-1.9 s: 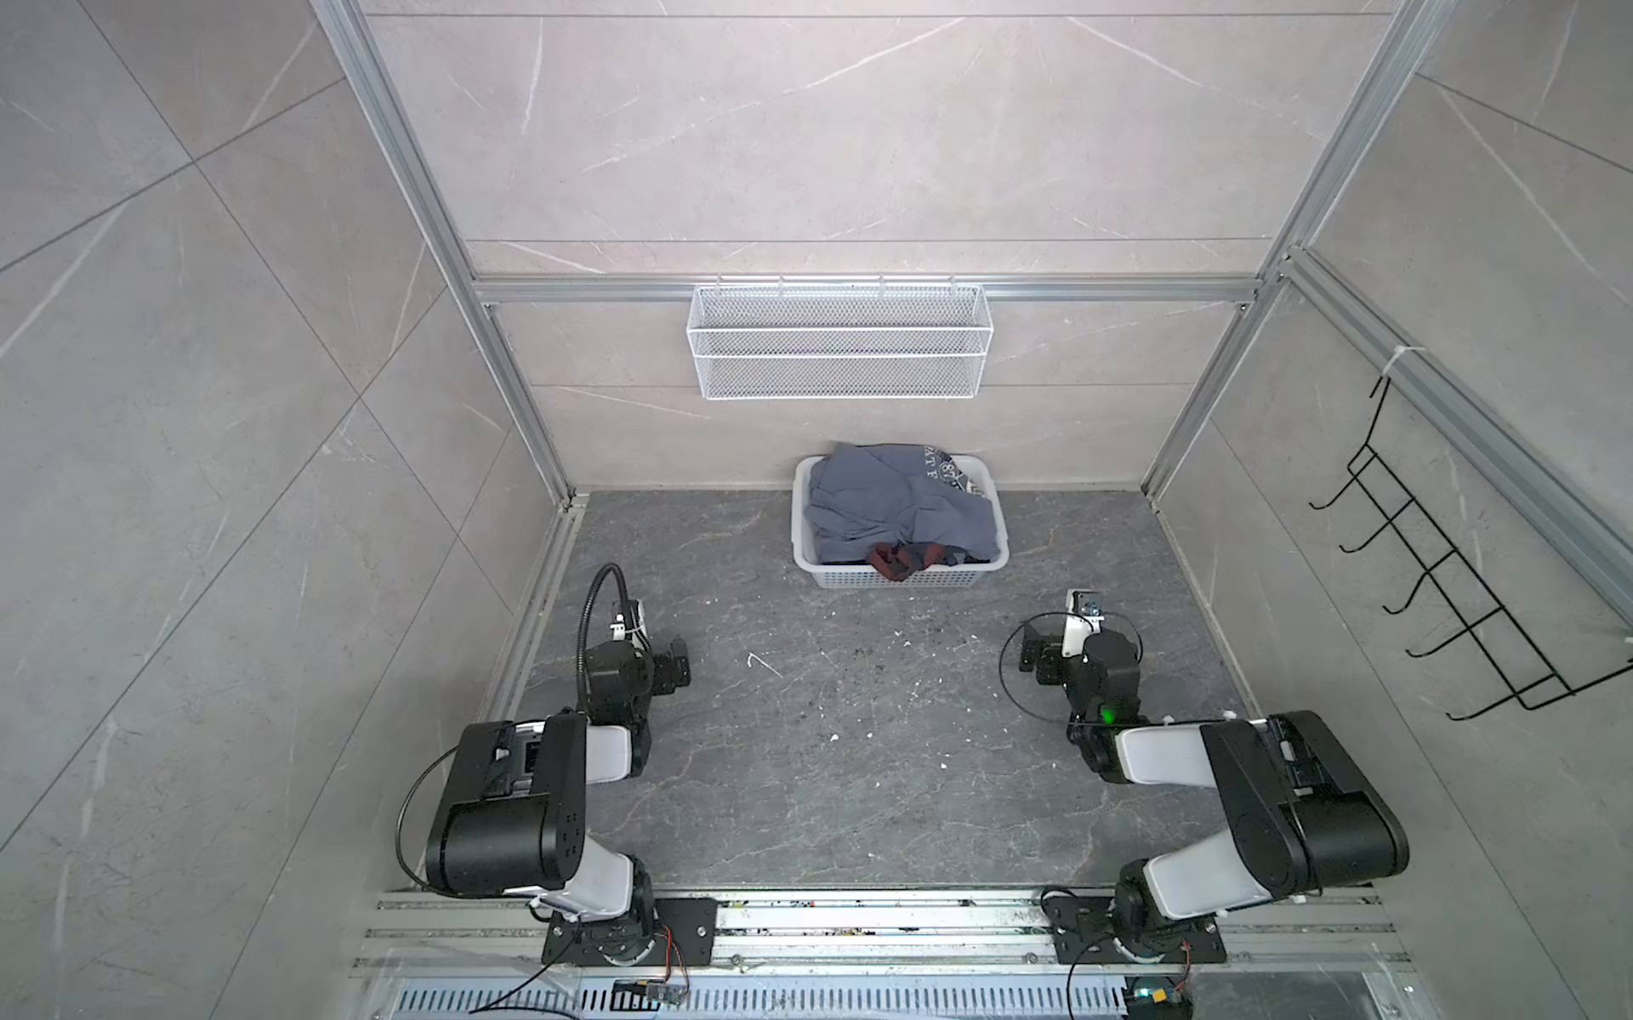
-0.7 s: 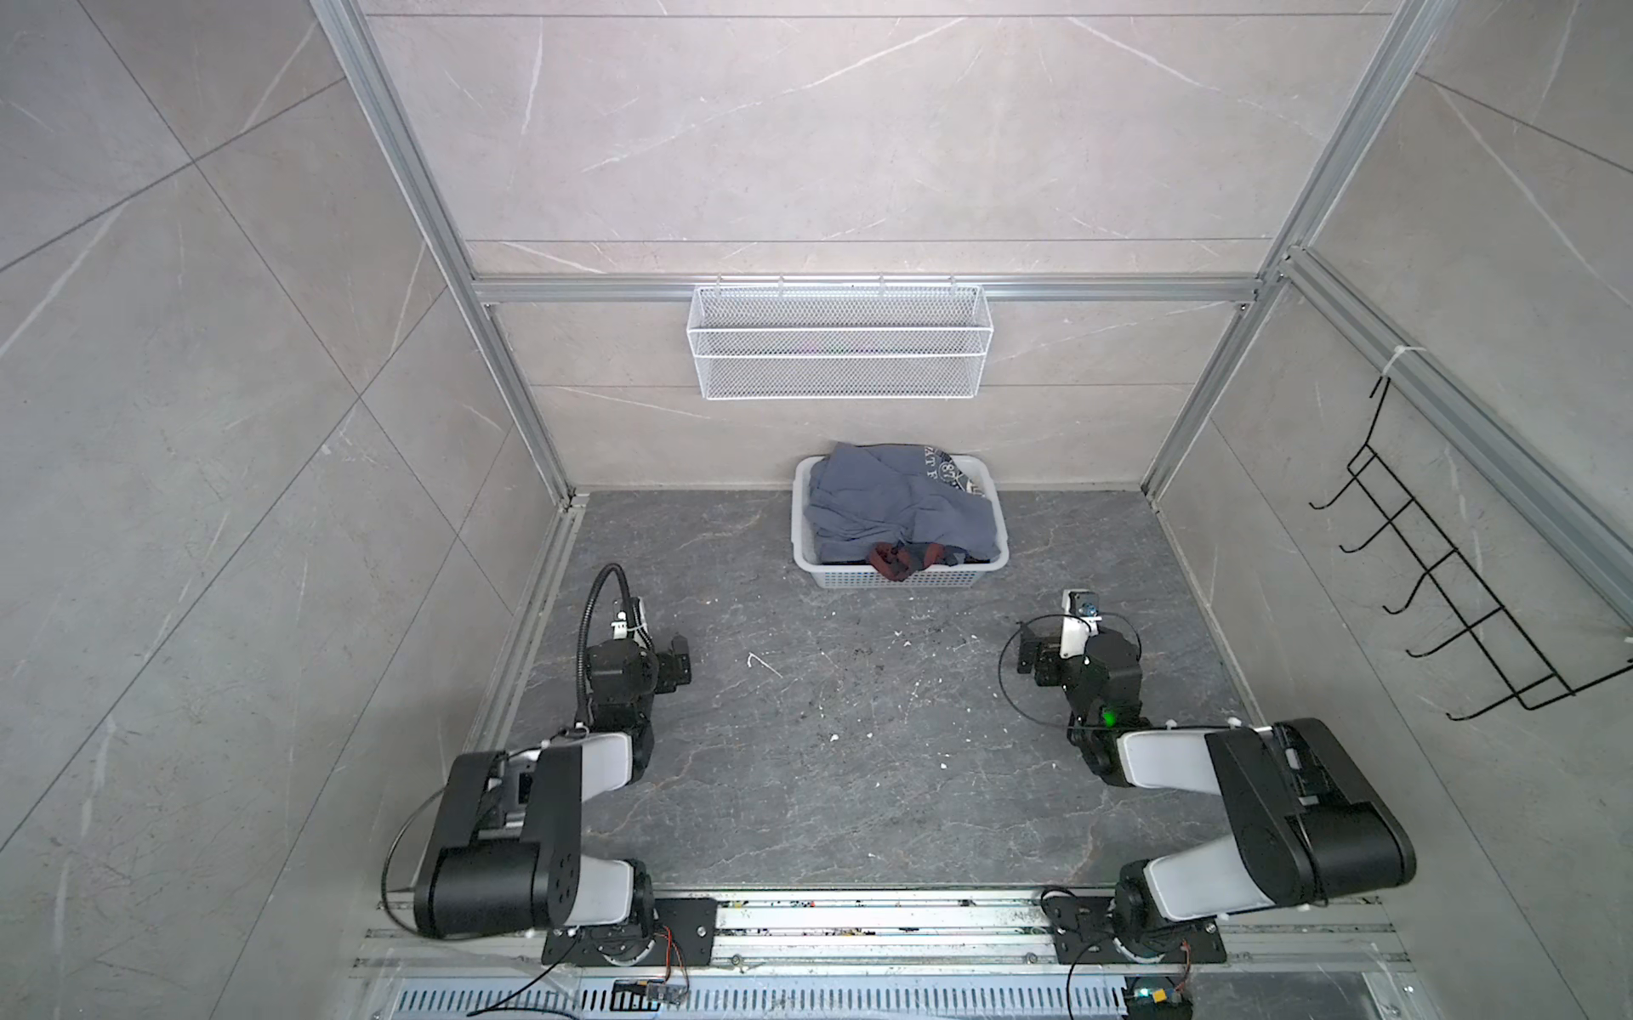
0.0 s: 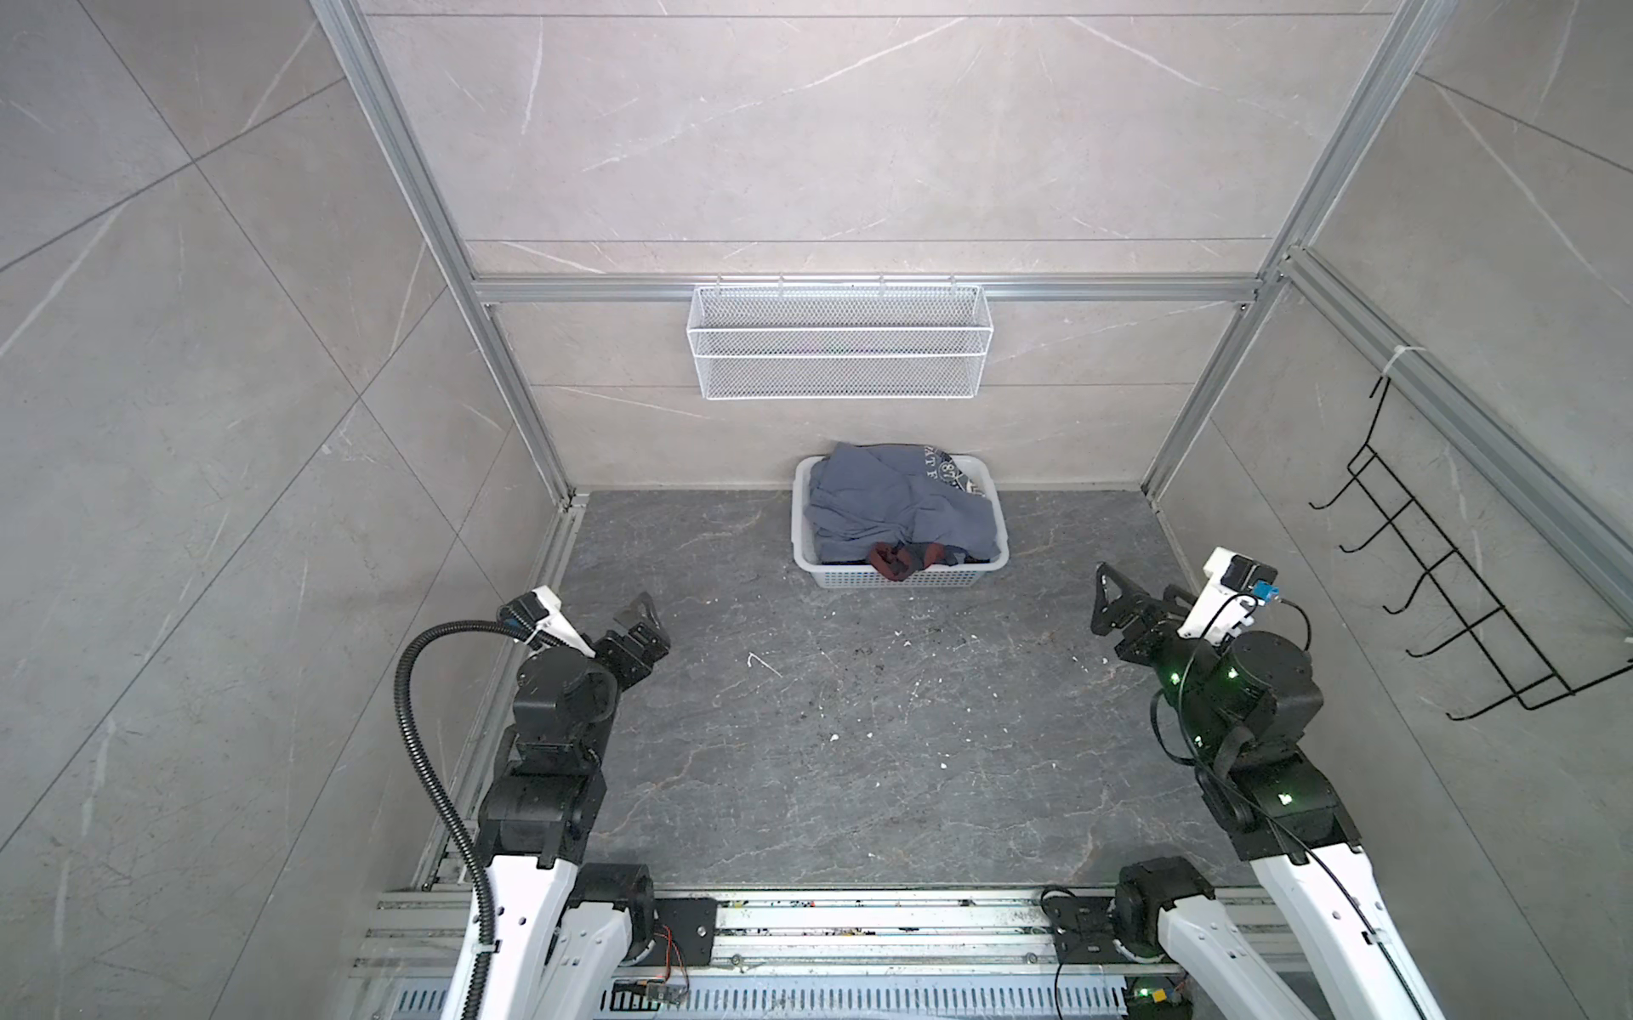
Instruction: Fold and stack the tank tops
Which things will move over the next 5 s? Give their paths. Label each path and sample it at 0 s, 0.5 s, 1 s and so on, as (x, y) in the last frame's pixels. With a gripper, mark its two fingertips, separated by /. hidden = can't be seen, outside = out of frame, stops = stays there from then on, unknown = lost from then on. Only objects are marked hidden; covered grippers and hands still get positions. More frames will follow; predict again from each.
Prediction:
blue-gray tank top: (898, 502) (898, 502) (898, 502) (898, 502) (898, 502) (898, 505) (903, 508) (862, 790) stops
robot's left gripper: (594, 634)/(648, 597) (781, 582)/(835, 566) (894, 511)/(937, 502) (923, 509)/(939, 506) (933, 497)/(934, 497) (936, 430)/(937, 430) (914, 280)/(915, 280) (825, 562)/(845, 566) (722, 727)/(775, 717) (750, 801)/(794, 792) (772, 787)/(773, 787)
robot's right gripper: (1098, 568)/(1163, 587) (1070, 607)/(1128, 629) (1064, 623)/(1116, 644) (1054, 632)/(1106, 652) (1046, 638)/(1097, 658) (1046, 638)/(1097, 658) (1042, 636)/(1092, 657) (1032, 640)/(1079, 656) (976, 707)/(1021, 723) (943, 771)/(990, 782) (942, 784)/(952, 785)

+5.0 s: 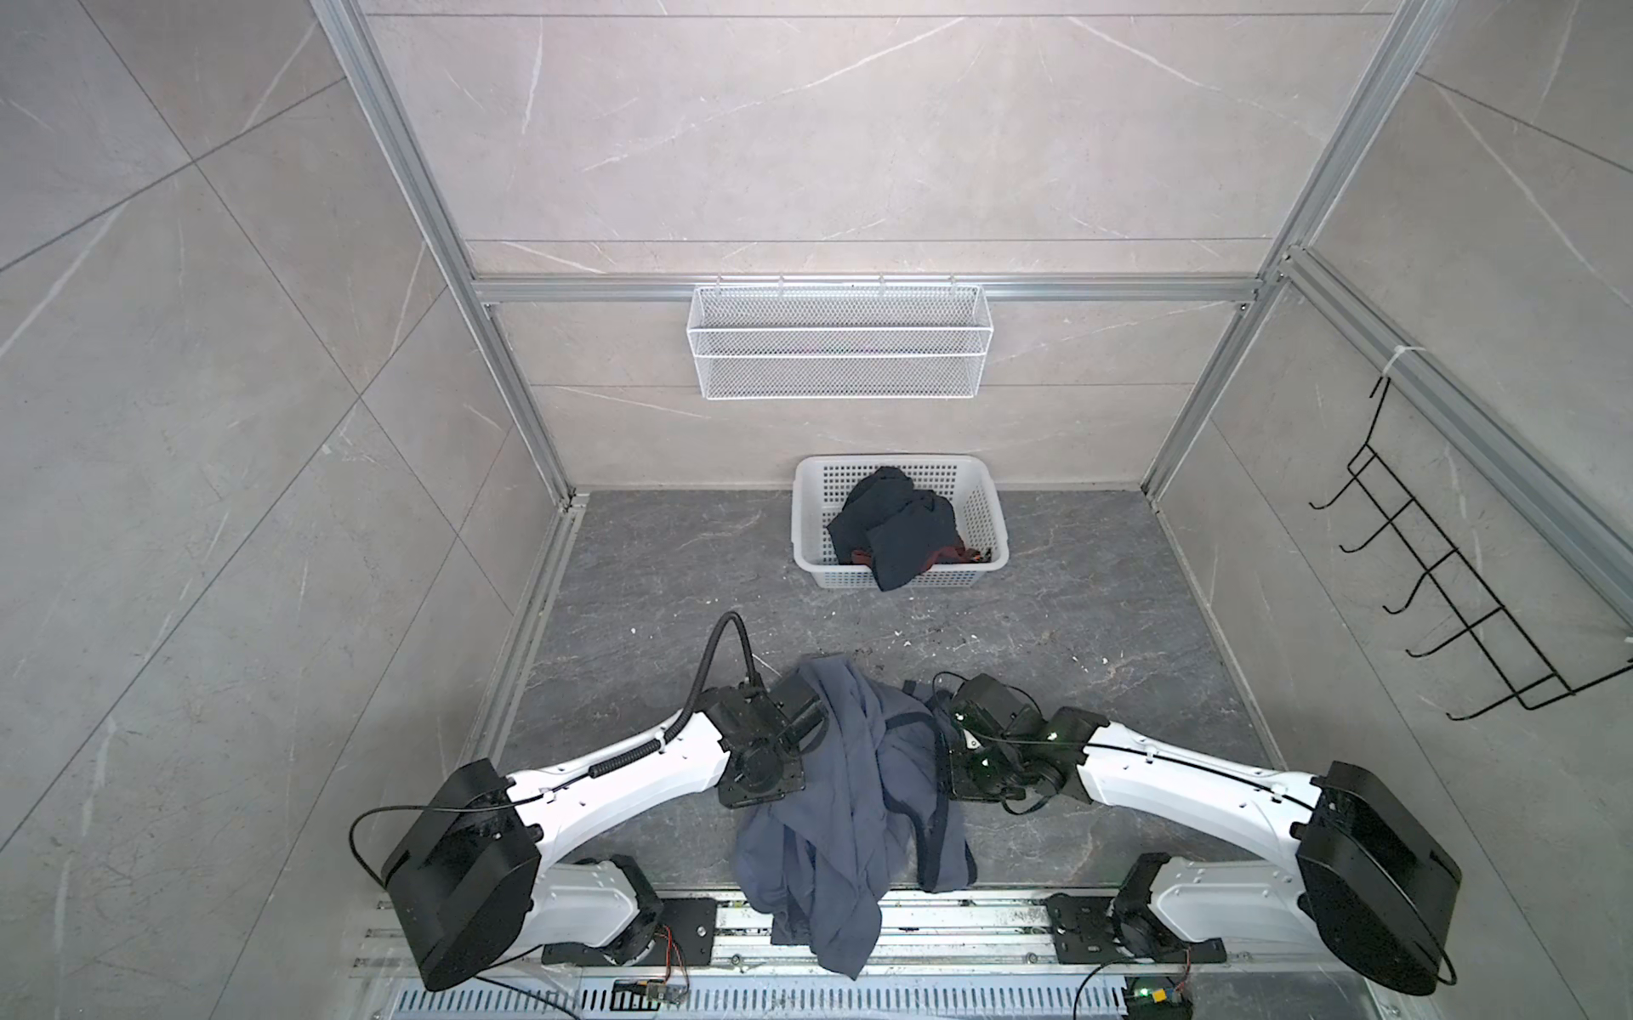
blue-gray tank top: (855, 801) (833, 722) stops
white plastic laundry basket: (898, 520) (898, 520) (898, 520) (898, 520) (898, 520) (898, 520) (898, 520) (953, 525) (1061, 532) (1066, 542) (1057, 548)
dark navy garment: (893, 525) (893, 525) (893, 525) (893, 525) (893, 525) (892, 525) (888, 523) (945, 525) (1051, 530) (1059, 541) (1058, 548)
dark red garment: (919, 551) (919, 551) (919, 551) (919, 551) (919, 551) (919, 551) (919, 551) (974, 555) (1073, 567) (1070, 580) (1064, 588)
robot's left gripper: (771, 781)/(771, 781) (671, 645)/(672, 645) (694, 654)/(695, 654) (687, 678)/(688, 678) (692, 674)/(693, 674) (691, 683)/(691, 683) (694, 692)/(694, 692) stops
robot's right gripper: (944, 782)/(952, 782) (1036, 698)/(1040, 698) (1002, 690)/(1043, 694) (917, 716)/(951, 716) (893, 716)/(924, 717) (911, 545)/(953, 550) (856, 520)/(892, 521) (955, 549)/(992, 553) (1060, 543)/(1103, 557) (1028, 536)/(1073, 557) (1004, 553)/(1051, 569)

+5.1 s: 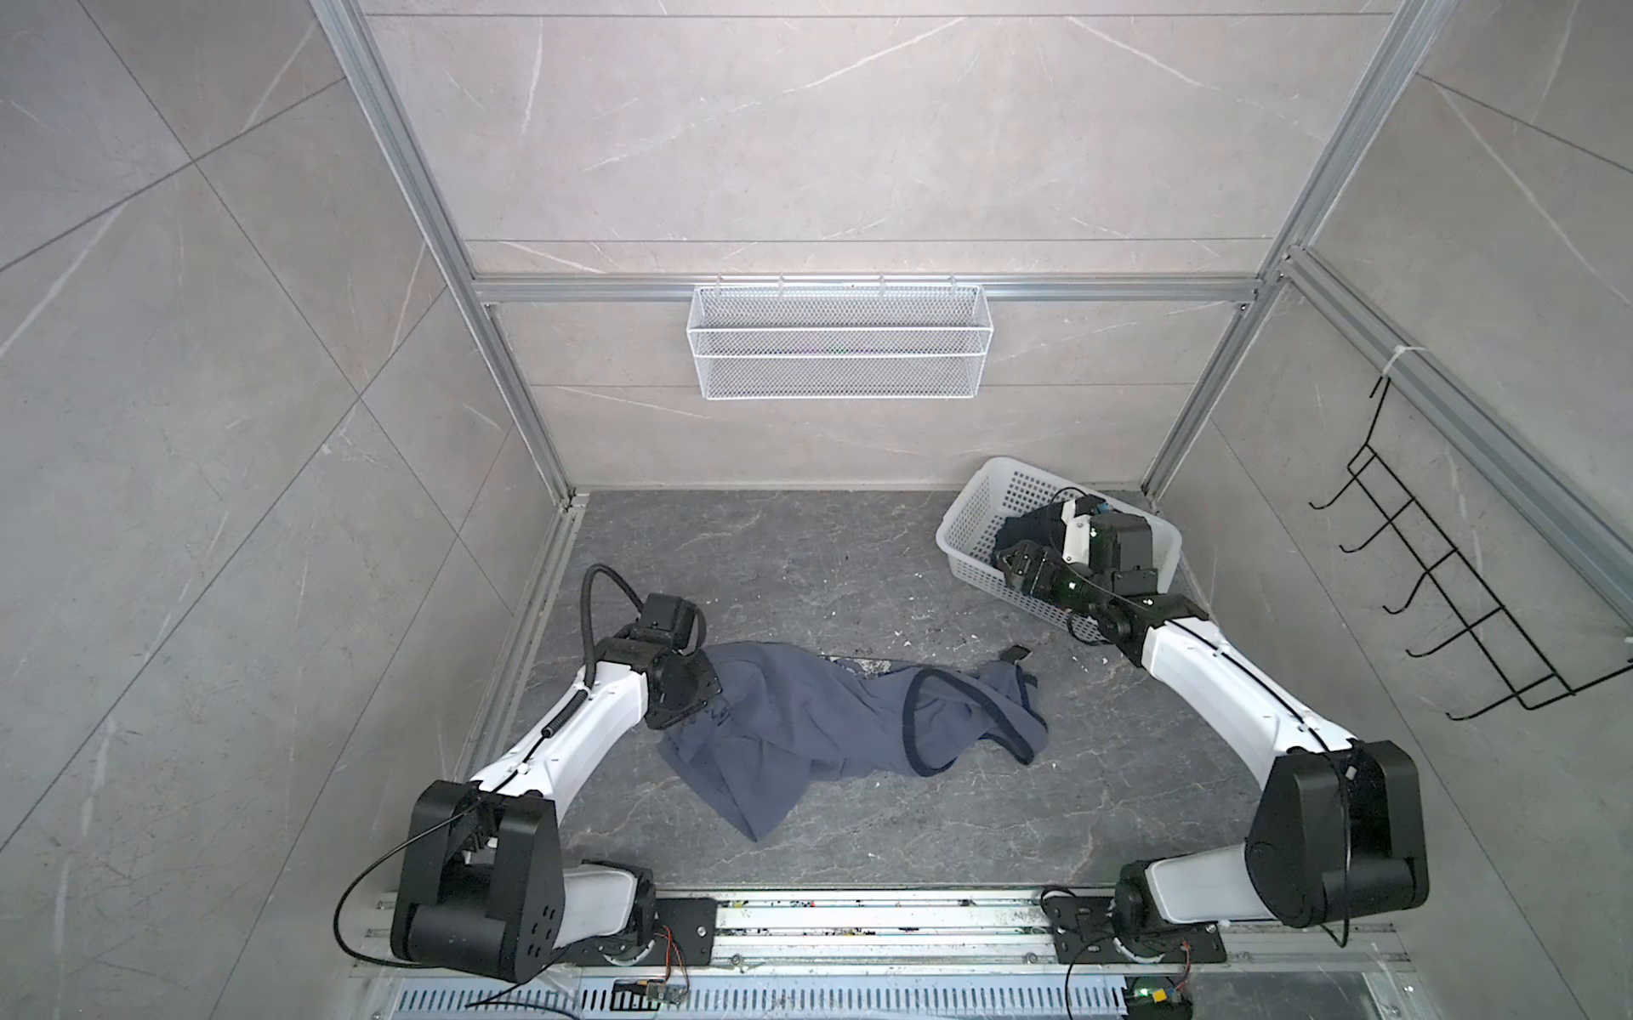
blue-gray tank top: (827, 724) (827, 724) (827, 724) (827, 724) (827, 724) (827, 724) (827, 724) (827, 725) (841, 725) (876, 719) (911, 714)
robot's left gripper: (698, 695)/(699, 695) (696, 692)/(696, 692) (692, 689)/(692, 689) (691, 693)/(692, 692) (688, 691)/(689, 691) (688, 691)/(688, 691) (688, 692)/(688, 691) (688, 692)/(688, 692) (681, 689)/(681, 688) (667, 587)/(668, 587) (778, 744)/(815, 745)
robot's right gripper: (1001, 556)/(1049, 571) (927, 626)/(970, 627) (902, 730)/(935, 735) (891, 732)/(912, 734) (889, 723)/(915, 723) (893, 724)/(925, 722) (890, 728)/(913, 727) (896, 725)/(904, 725) (926, 693)/(929, 692) (1011, 602)/(1014, 602) (1081, 658)/(1085, 658)

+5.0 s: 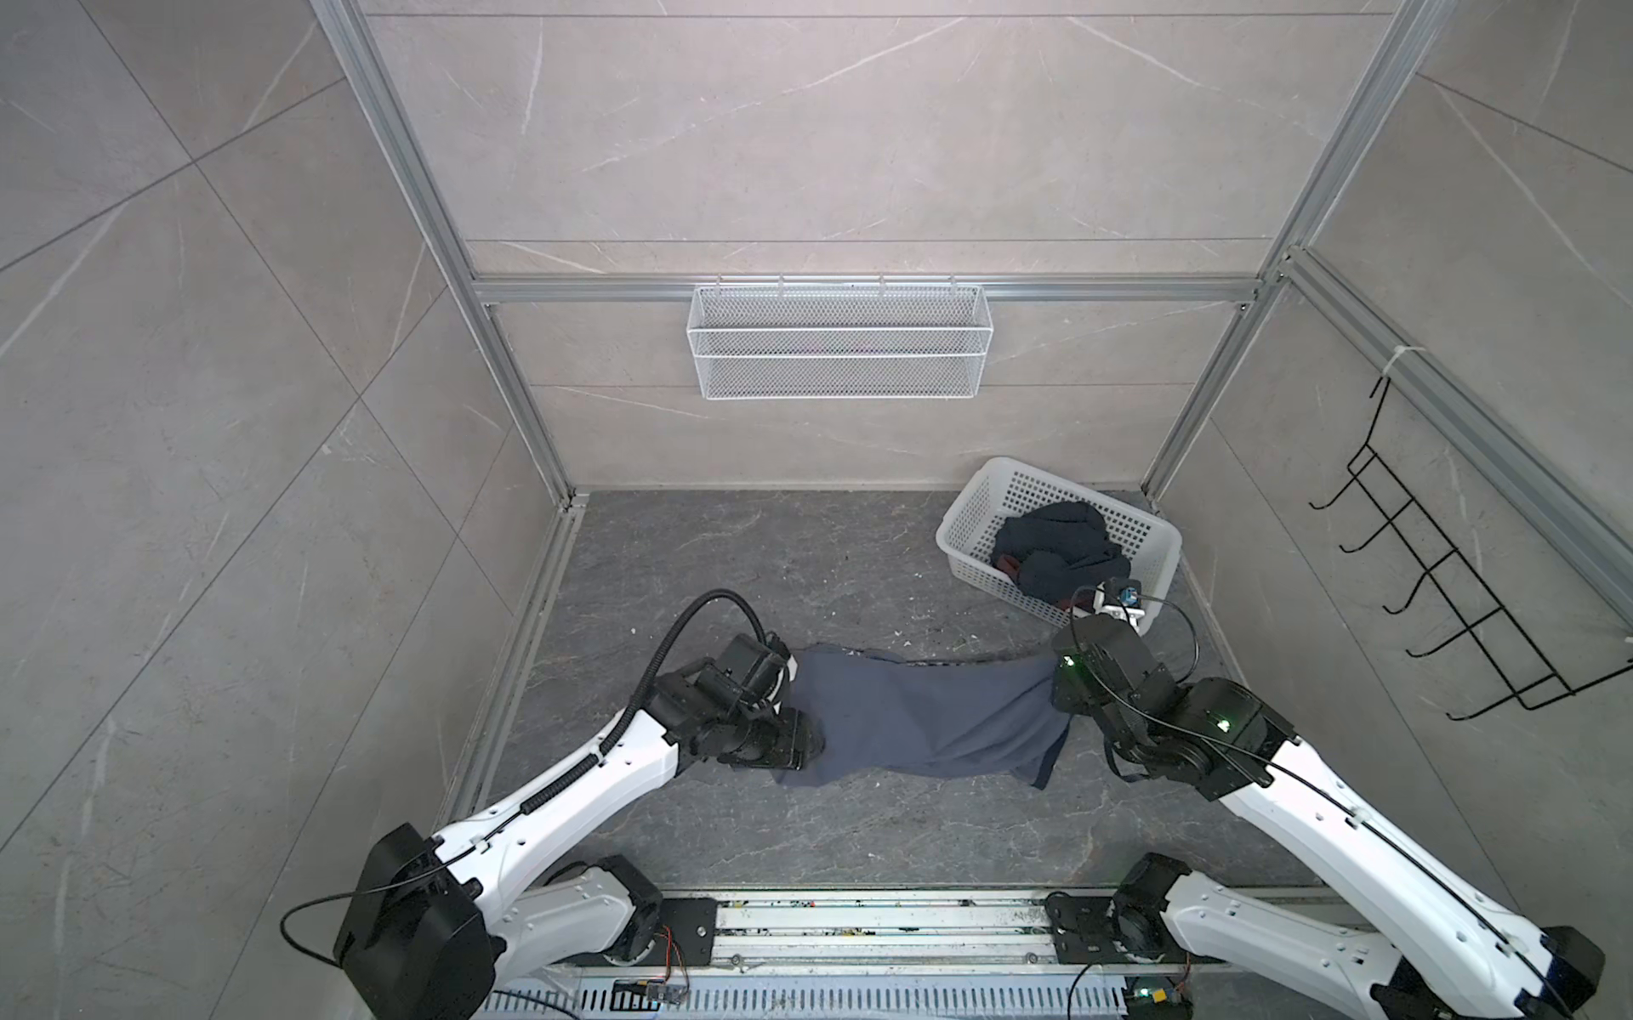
blue-gray tank top: (911, 714) (903, 715) (894, 716) (888, 717) (888, 716) (890, 694) (899, 629) (879, 633) (786, 638) (762, 652) (754, 658)
robot's left gripper: (778, 744)/(815, 745) (764, 715)/(785, 707) (796, 695)/(814, 688) (795, 705)/(816, 696) (807, 702)/(813, 700) (775, 611)/(776, 611) (623, 527)/(624, 527) (601, 531)/(602, 531) (529, 465)/(530, 465) (625, 517)/(626, 517) (599, 514)/(635, 500)
robot's right gripper: (1081, 658)/(1085, 658) (1071, 678)/(1075, 678) (1064, 683)/(1067, 683) (1060, 685)/(1063, 685) (1058, 685)/(1062, 686) (1070, 651)/(1074, 651) (1146, 541)/(1149, 542) (1138, 509)/(1141, 508) (995, 487)/(998, 486) (874, 527)/(877, 527) (838, 490)/(876, 491)

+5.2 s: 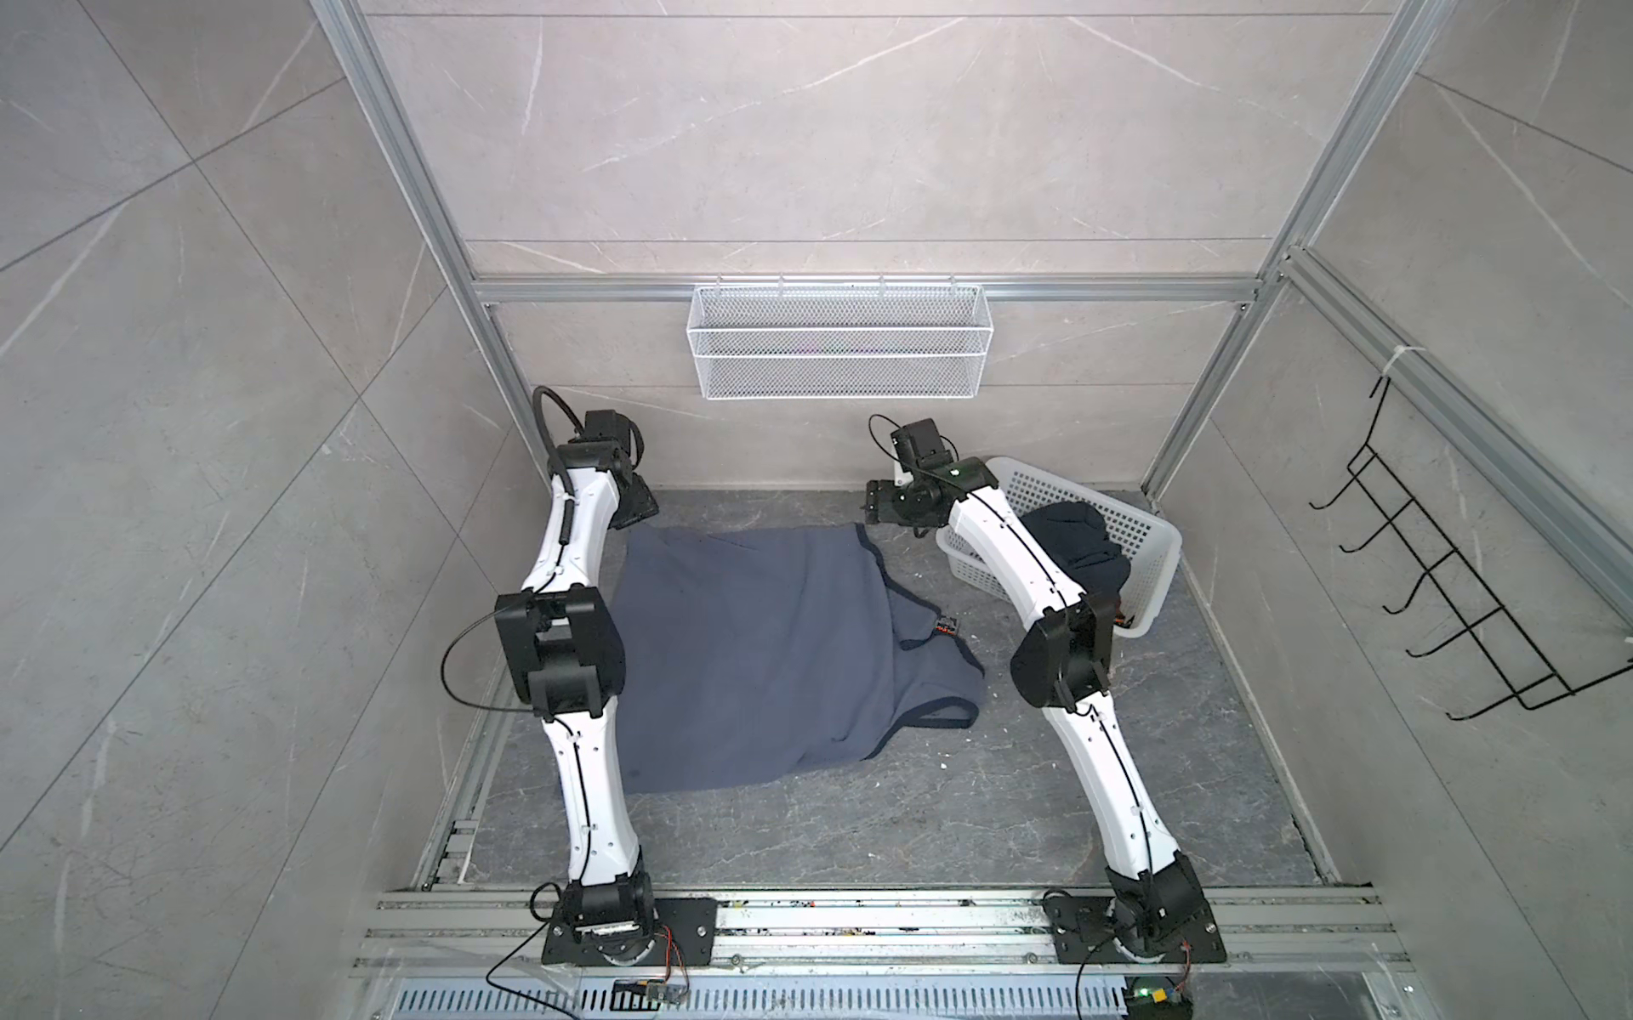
blue-gray tank top: (755, 658) (755, 658) (755, 658) (755, 660) (755, 660) (756, 660) (758, 660) (753, 663) (740, 670) (727, 677) (719, 681)
robot's left gripper: (597, 522)/(638, 502) (680, 645)/(720, 617) (673, 724)/(710, 692) (637, 740)/(668, 700) (616, 754)/(646, 711) (580, 761)/(607, 715) (728, 684)/(770, 661) (757, 739)/(800, 719) (682, 773)/(724, 742) (695, 747)/(738, 719) (687, 732)/(733, 707)
robot's right gripper: (866, 508)/(908, 510) (917, 568)/(959, 572) (925, 625)/(963, 631) (910, 631)/(937, 637) (914, 615)/(921, 616) (932, 562)/(934, 562) (939, 558)/(942, 558) (942, 558)/(945, 557) (931, 565)/(934, 564) (932, 610)/(974, 607) (924, 724)/(952, 731)

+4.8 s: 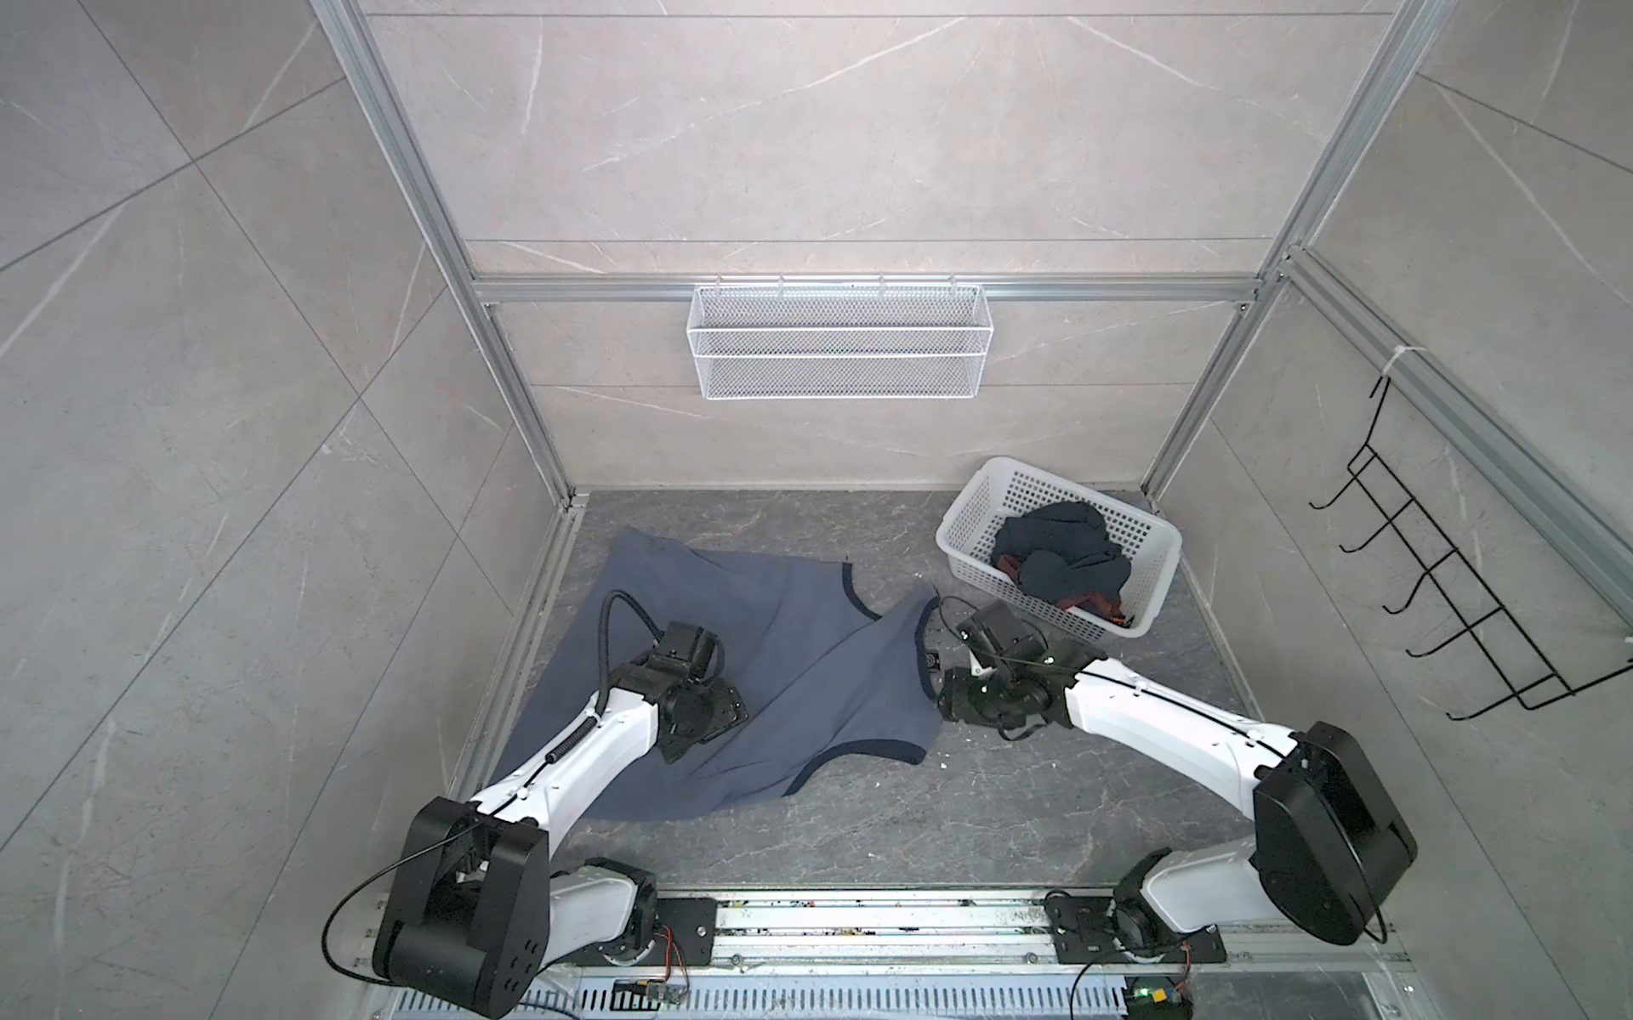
blue-gray tank top: (719, 681) (719, 681) (736, 682) (781, 695) stops
robot's left gripper: (693, 736)/(737, 710) (678, 730)/(724, 705) (677, 728)/(722, 701) (690, 727)/(733, 700) (649, 767)/(693, 731) (647, 809)/(688, 769) (651, 817)/(691, 777) (648, 817)/(688, 778) (639, 797)/(680, 759) (678, 766)/(724, 736) (678, 825)/(723, 793)
robot's right gripper: (938, 705)/(971, 710) (910, 734)/(929, 739) (972, 732)/(975, 733) (1033, 739)/(1048, 741) (942, 787)/(981, 780) (882, 820)/(912, 813) (857, 797)/(886, 791) (881, 786)/(885, 785) (901, 823)/(921, 815) (925, 759)/(972, 751) (949, 732)/(998, 741)

